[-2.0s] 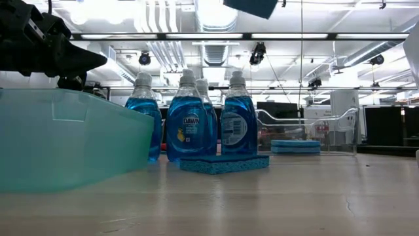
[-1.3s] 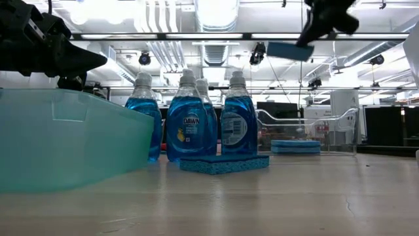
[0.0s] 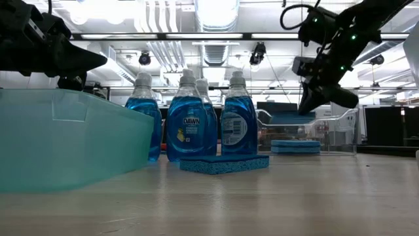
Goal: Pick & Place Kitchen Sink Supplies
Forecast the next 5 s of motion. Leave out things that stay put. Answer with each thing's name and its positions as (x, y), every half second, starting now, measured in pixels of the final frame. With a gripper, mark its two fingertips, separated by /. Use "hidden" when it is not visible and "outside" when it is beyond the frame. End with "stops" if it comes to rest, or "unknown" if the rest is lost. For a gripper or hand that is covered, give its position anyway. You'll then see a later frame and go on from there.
blue sponge: (292, 118) (293, 138) stops
robot's right gripper: (299, 115)/(299, 115) (300, 135)/(300, 135) (300, 132)/(300, 132) (300, 133)/(300, 133) (302, 132)/(299, 127) (288, 118)/(285, 113) (264, 86)/(264, 83) (241, 27)/(240, 28) (238, 4)/(234, 7) (232, 32)/(222, 34) (237, 101)/(226, 98)

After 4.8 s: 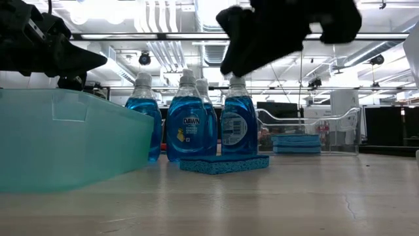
blue sponge: (224, 164) (224, 164) (224, 163) (223, 163) (214, 86) (216, 25) (260, 35) (281, 80) (292, 111) (296, 124) (295, 129)
robot's right gripper: (234, 74)/(223, 73) (242, 131)/(229, 126) (243, 171)/(232, 163) (235, 163)/(235, 163) (220, 85)/(220, 85) (227, 12)/(227, 12) (263, 28)/(263, 28) (286, 78)/(286, 78) (295, 111)/(295, 111) (293, 120)/(293, 120) (295, 127)/(295, 127)

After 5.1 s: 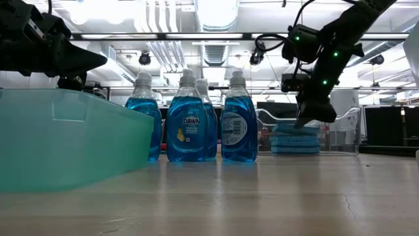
blue dish soap bottle: (239, 120) (239, 120) (239, 120) (239, 120) (239, 120) (239, 120) (239, 120) (239, 120) (225, 95) (208, 65) (191, 34)
robot's right gripper: (295, 128)/(295, 128) (298, 131)/(298, 131) (289, 125)/(289, 122) (275, 102)/(277, 99) (247, 48)/(248, 52) (246, 22)/(245, 32) (235, 64)/(241, 73) (231, 83)/(239, 88) (228, 91)/(234, 94) (224, 80)/(228, 84) outside

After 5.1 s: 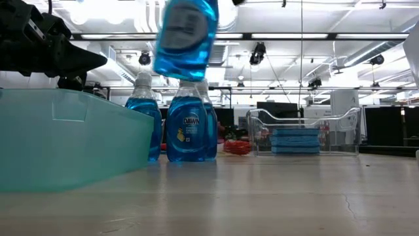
blue dish soap bottle: (188, 28) (141, 51) (126, 81) (129, 92) (128, 103) (128, 109) stops
translucent green plastic bin: (69, 140) (70, 140) (72, 140) (74, 140) (76, 140) stops
robot's right gripper: outside outside (123, 30)/(127, 37) (126, 40)/(130, 47) (123, 56)/(127, 61) (116, 64)/(122, 70) (124, 22)/(131, 36) (187, 7)/(187, 10) outside outside (320, 24)/(320, 24)

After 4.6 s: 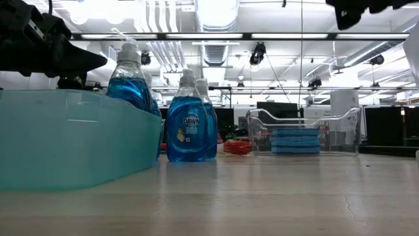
blue dish soap bottle: (143, 120) (143, 120) (143, 120) (143, 120) (143, 120) (143, 120) (143, 120) (143, 120) (143, 120) (143, 120) (145, 109)
robot's left gripper: (102, 65)/(102, 65) (102, 65)/(102, 65) (102, 65)/(102, 65) (102, 65)/(102, 65) (102, 65)/(102, 65) (103, 55)/(103, 55) (103, 25)/(101, 20) (127, 49)/(123, 37) (144, 69)/(144, 65) (150, 84)/(149, 83) (152, 75)/(152, 74)
robot's right gripper: (326, 1)/(326, 1) (321, 29)/(321, 29) (326, 32)/(326, 32) (326, 37)/(326, 37) stops

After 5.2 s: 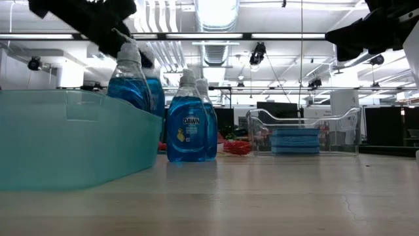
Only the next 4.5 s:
blue dish soap bottle: (147, 96) (145, 47) (127, 14) (98, 7) (93, 47) (97, 81) (96, 96) (96, 105) stops
robot's left gripper: (152, 61)/(151, 59) (145, 17)/(144, 12) outside outside outside (119, 34)/(103, 21) (124, 29)/(103, 10) outside (174, 9)/outside (188, 60)/(191, 54)

